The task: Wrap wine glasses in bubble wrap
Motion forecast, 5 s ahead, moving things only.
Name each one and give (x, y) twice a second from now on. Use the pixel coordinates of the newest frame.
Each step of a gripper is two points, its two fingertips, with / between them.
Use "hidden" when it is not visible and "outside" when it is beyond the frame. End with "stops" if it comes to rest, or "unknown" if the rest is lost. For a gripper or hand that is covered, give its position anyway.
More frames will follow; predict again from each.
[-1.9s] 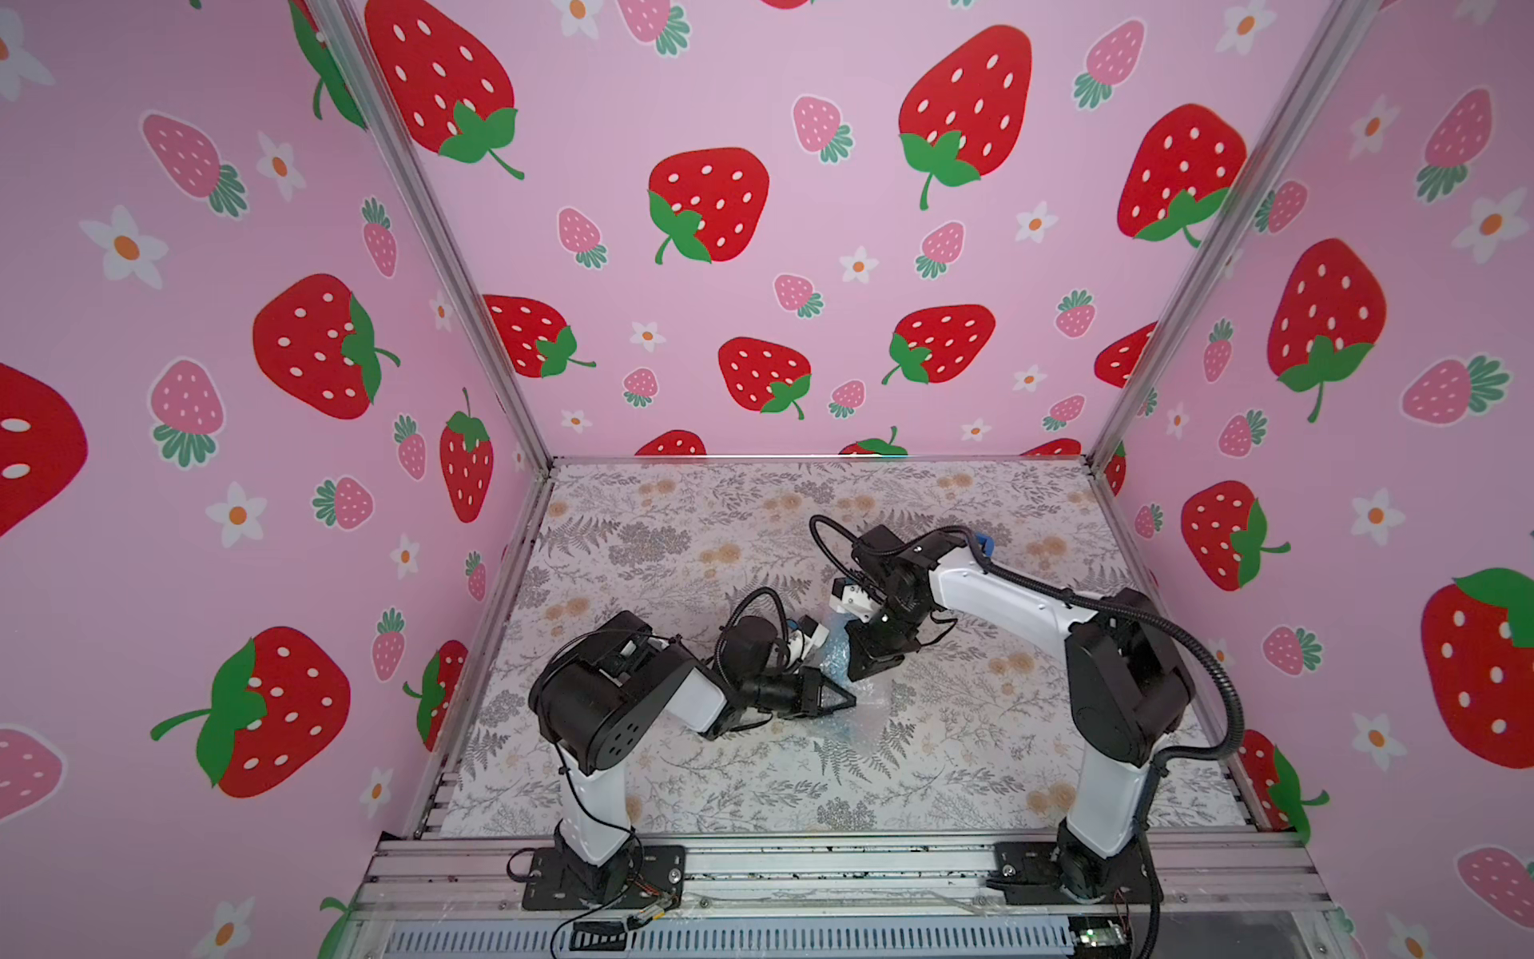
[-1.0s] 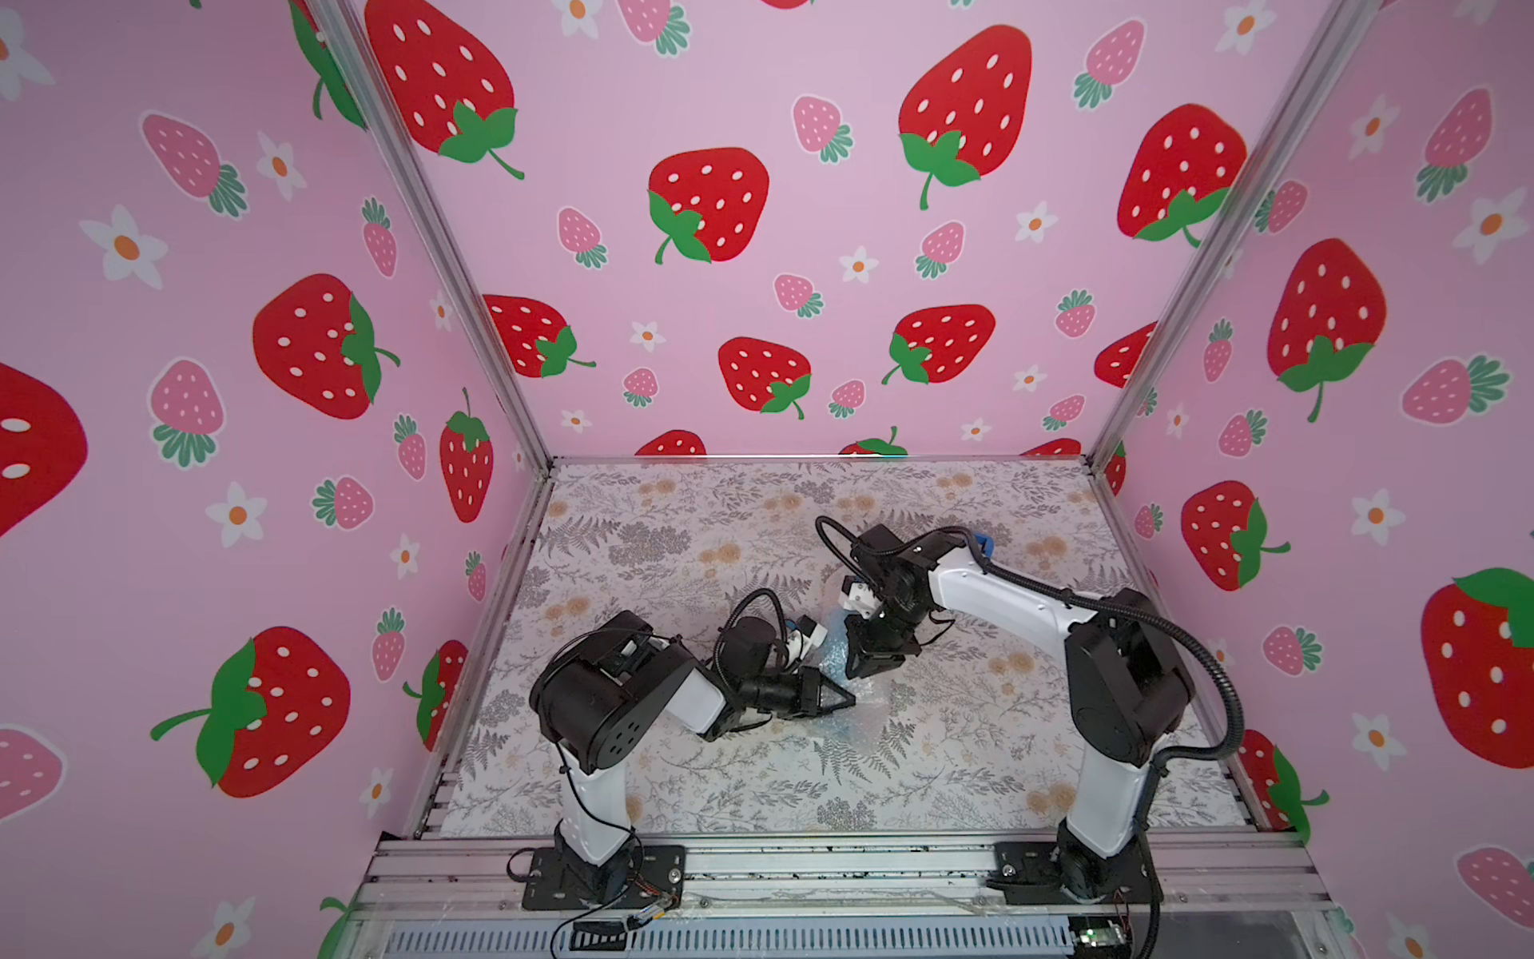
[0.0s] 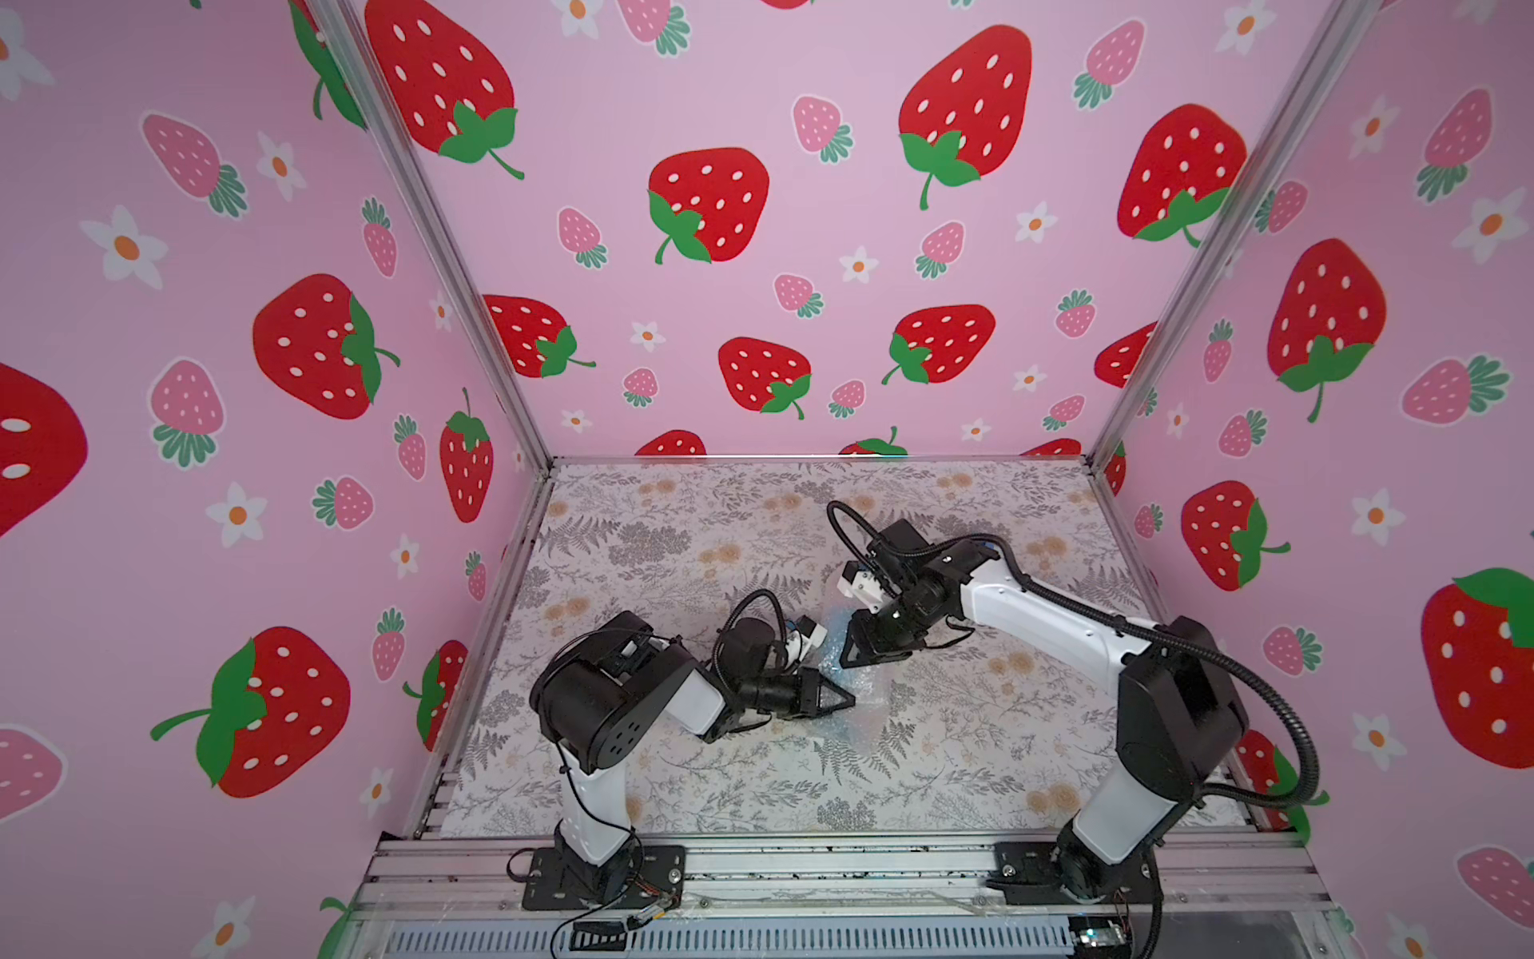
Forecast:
robot's left gripper: (849, 705)/(853, 704) (849, 705)/(853, 704) (849, 705)/(853, 704) (849, 705)/(853, 704) (849, 705)/(853, 704) (849, 705)/(853, 704) (848, 704)/(852, 703) (847, 703)/(851, 701) (826, 684)/(861, 679) (797, 662)/(842, 654) (769, 646)/(819, 644)
robot's right gripper: (843, 664)/(858, 661) (829, 667)/(839, 667) (835, 678)/(847, 676) (846, 682)/(859, 679) (851, 678)/(864, 675) (826, 674)/(836, 671) (819, 671)/(829, 669) (859, 646)/(869, 644) (891, 658)/(901, 659) (879, 645)/(889, 647) (869, 627)/(879, 629)

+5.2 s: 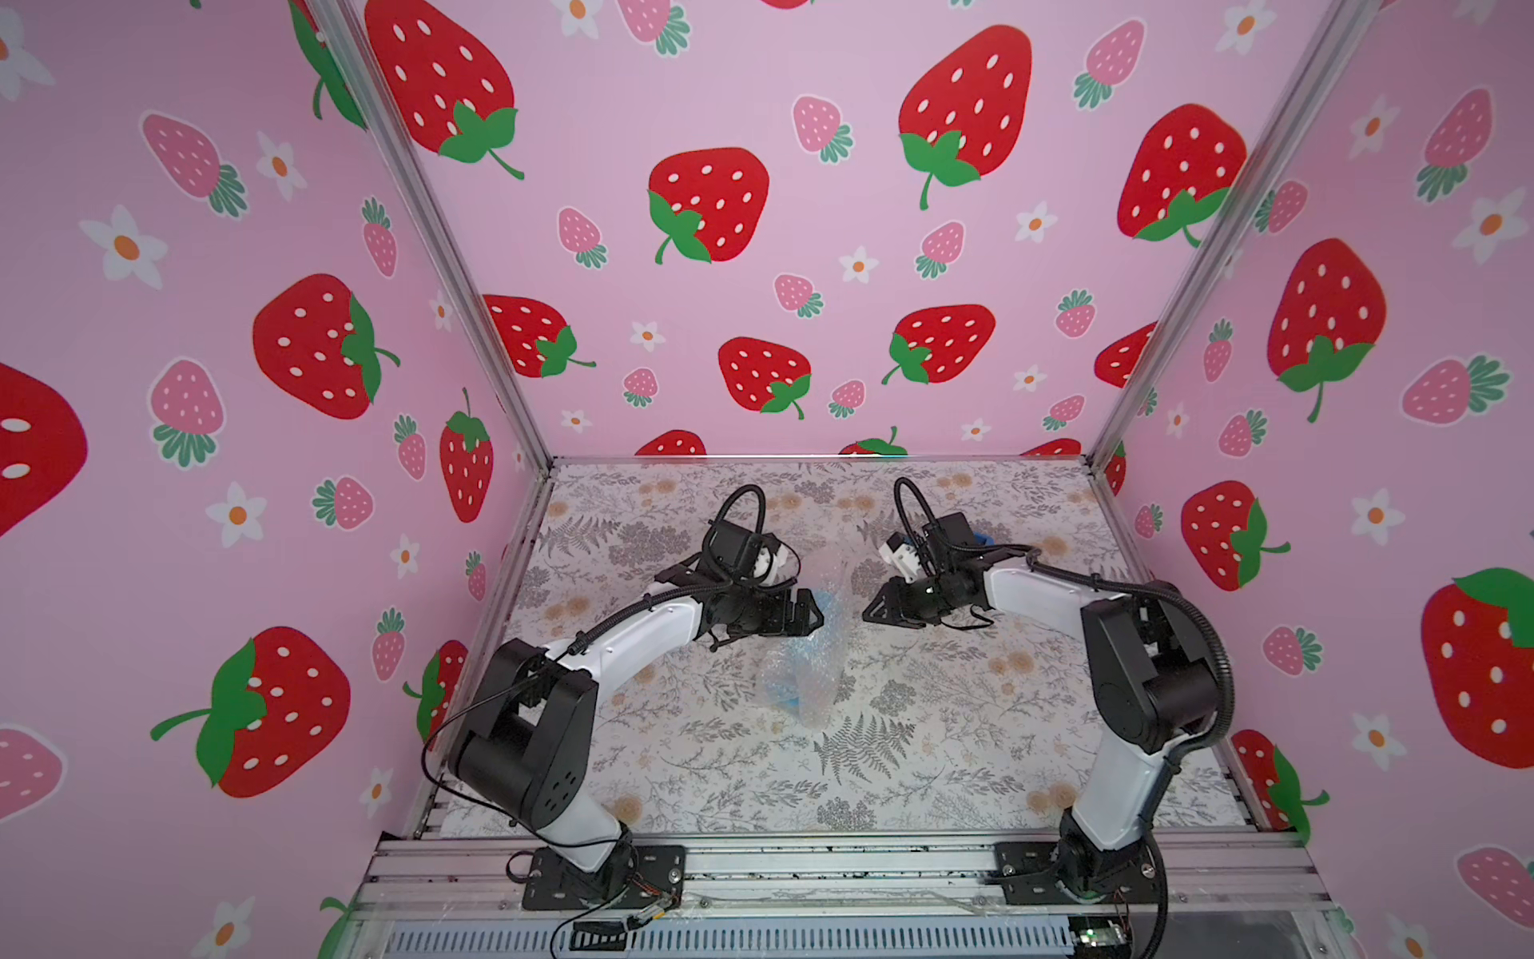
blue wine glass in bubble wrap: (810, 647) (810, 647) (811, 649) (815, 645) (830, 619) (850, 614) (875, 647) (866, 660) (856, 674) (839, 681) (825, 690)
robot's left gripper: (774, 624)/(823, 622) (789, 615)/(834, 615) (792, 627)/(836, 628) (806, 628)/(838, 627) (807, 599)/(838, 602) (850, 604)/(882, 630) (860, 638)/(892, 671) (853, 645)/(885, 679) (852, 646)/(884, 680) (827, 657)/(866, 701) (801, 676)/(839, 718)
robot's right gripper: (863, 617)/(874, 619) (851, 609)/(861, 611) (847, 605)/(857, 608) (846, 606)/(856, 609) (870, 569)/(881, 569) (906, 584)/(919, 581) (921, 637)/(935, 635) (905, 627)/(918, 626) (860, 643)/(872, 639) (843, 662)/(856, 658) (832, 676)/(844, 671)

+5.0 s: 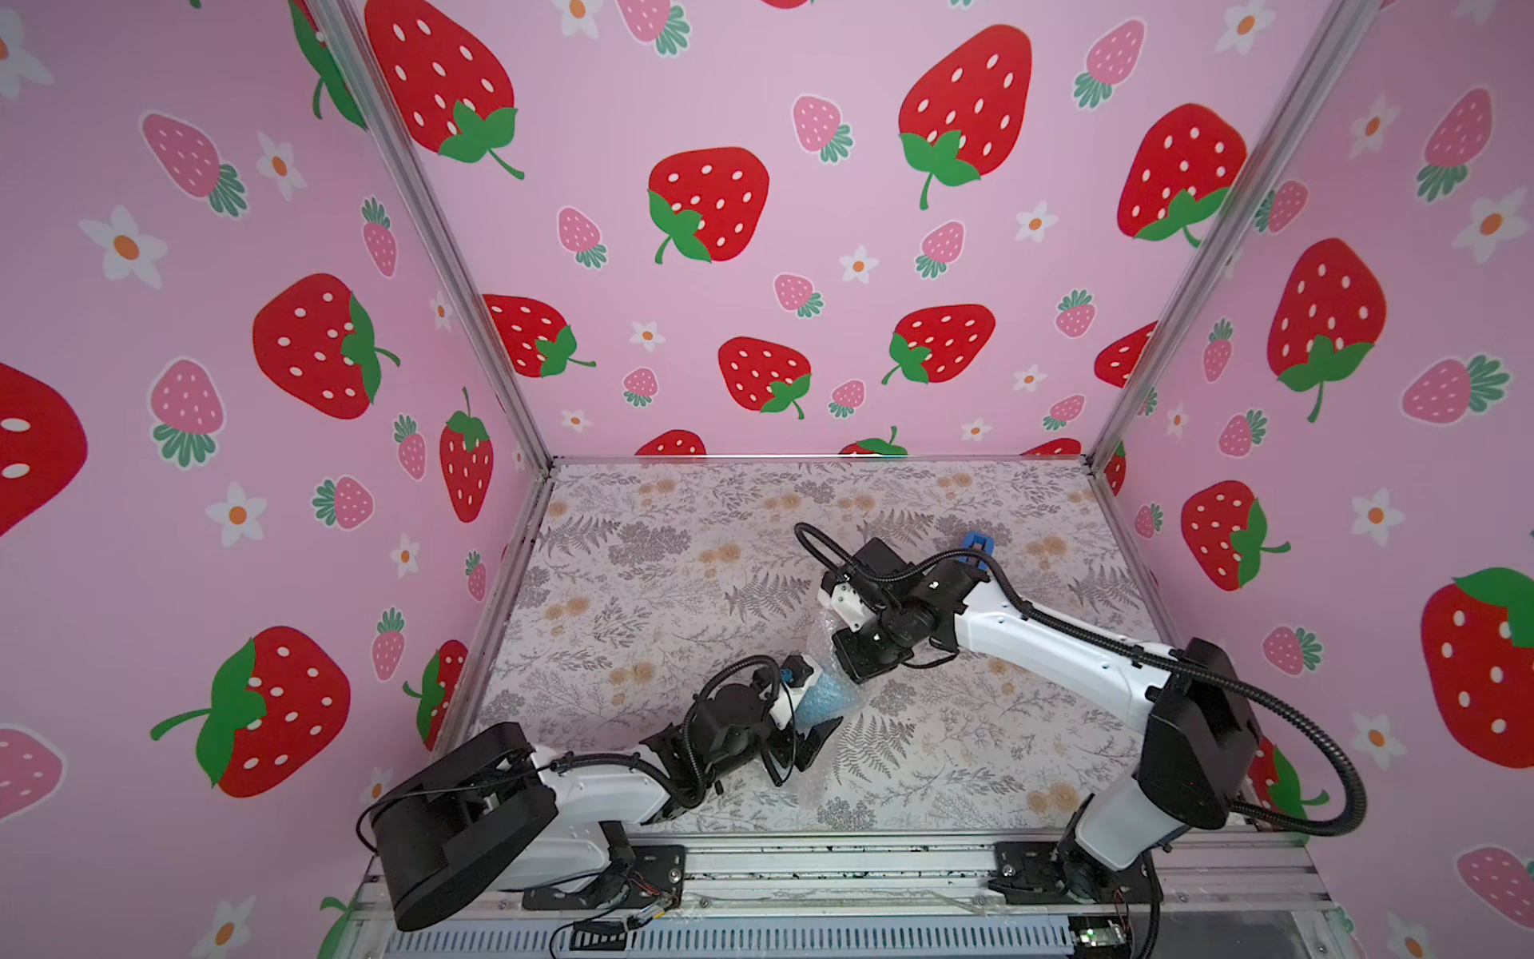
blue wine glass in bubble wrap: (825, 690) (838, 685) (862, 678) stops
robot's left gripper: (801, 676)/(839, 718) (823, 671)/(854, 705) (871, 645)/(901, 681) (833, 661)/(872, 705) (805, 662)/(844, 708) (828, 639)/(854, 676) (850, 651)/(865, 676) (844, 648)/(859, 673) (847, 647)/(860, 670) (843, 640)/(861, 669) (820, 627)/(844, 655)
robot's right gripper: (832, 676)/(844, 671) (830, 668)/(842, 663) (867, 644)/(881, 640) (844, 664)/(857, 661) (840, 667)/(853, 664) (847, 664)/(855, 663) (864, 645)/(871, 645) (870, 636)/(877, 636) (842, 627)/(850, 626) (863, 647)/(872, 646) (856, 661)/(865, 659)

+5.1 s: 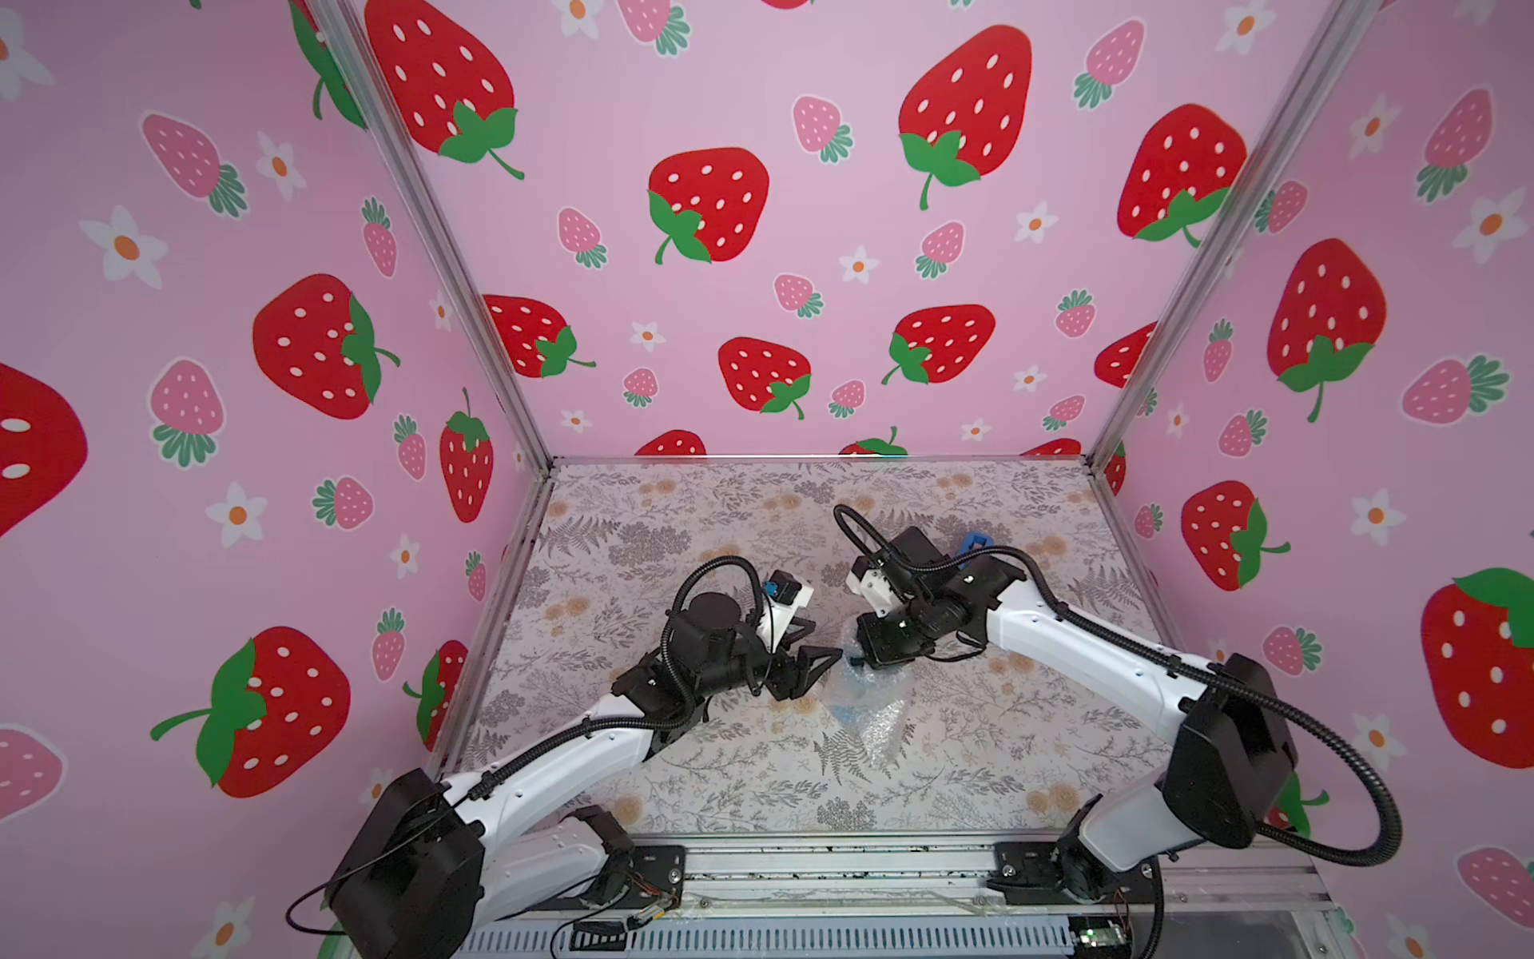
robot's left gripper: (816, 627)/(841, 654) (833, 625)/(851, 643) (836, 634)/(852, 651) (842, 636)/(856, 652) (835, 630)/(849, 646) (838, 639)/(851, 652) (840, 637)/(853, 648) (841, 634)/(855, 647) (840, 634)/(854, 646) (841, 623)/(859, 639) (820, 569)/(846, 588)
robot's right gripper: (851, 661)/(860, 659) (858, 662)/(866, 660) (870, 623)/(879, 622) (851, 641)/(858, 640) (854, 654)/(859, 654) (860, 649)/(865, 649) (862, 656)/(868, 655) (857, 668)/(863, 667) (860, 649)/(868, 647) (882, 620)/(892, 618) (935, 573)/(966, 572)

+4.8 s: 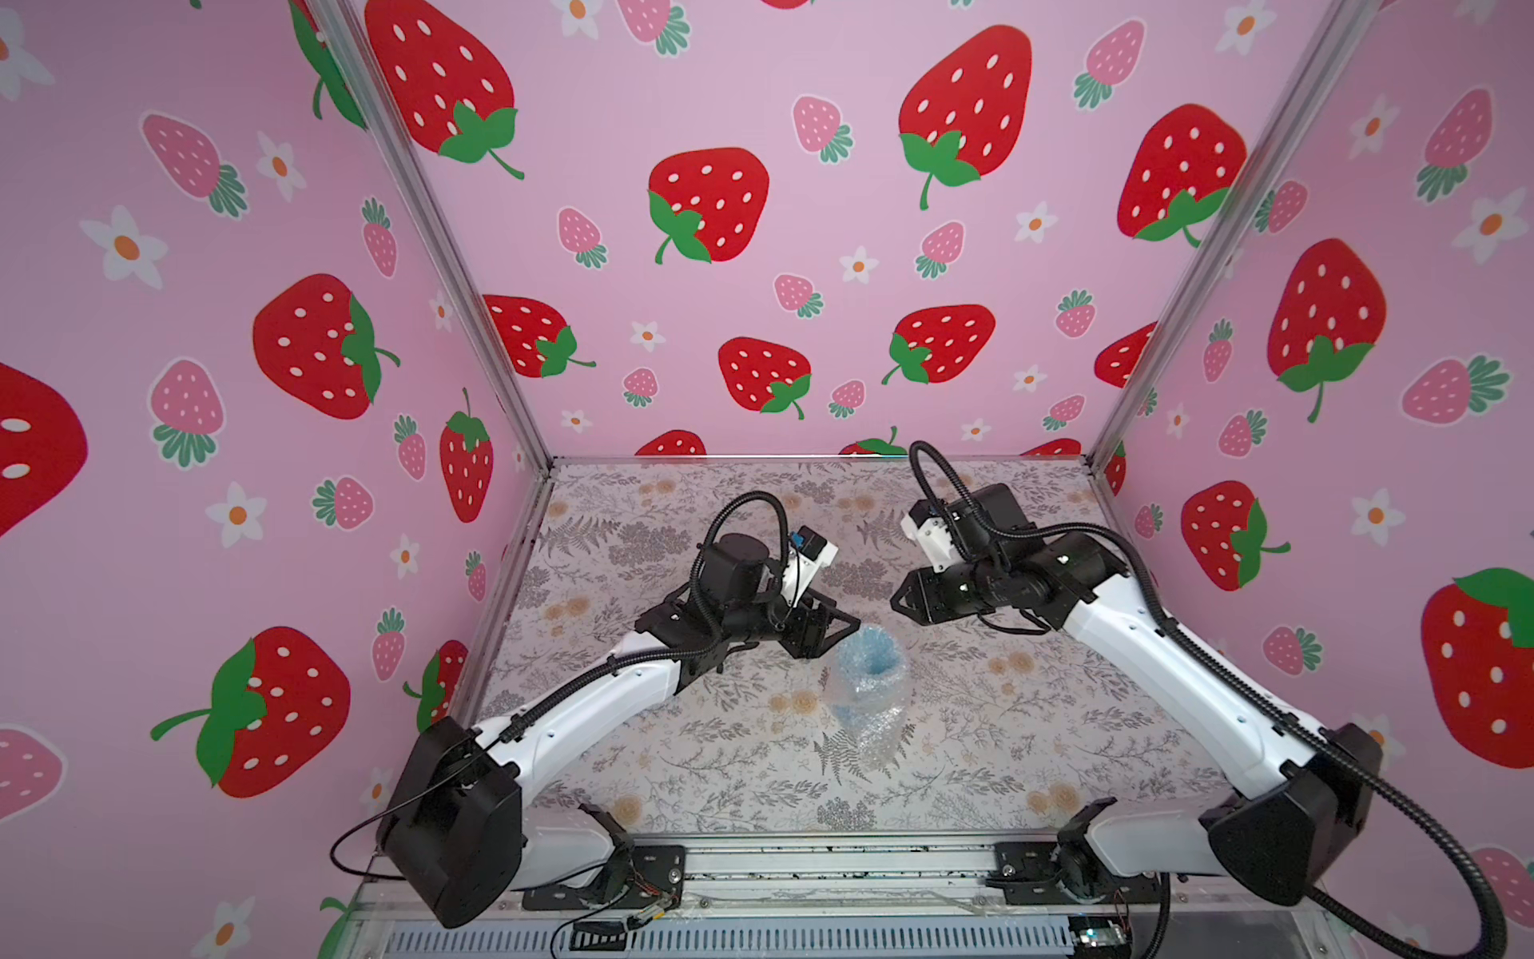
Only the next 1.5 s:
robot's left gripper: (836, 606)/(858, 624) (714, 532)/(765, 546) (572, 608)/(634, 595) (600, 610)/(657, 601)
robot's right gripper: (895, 602)/(909, 600) (1012, 554)/(1080, 563) (1055, 593)/(1119, 609) (1026, 603)/(1085, 609)

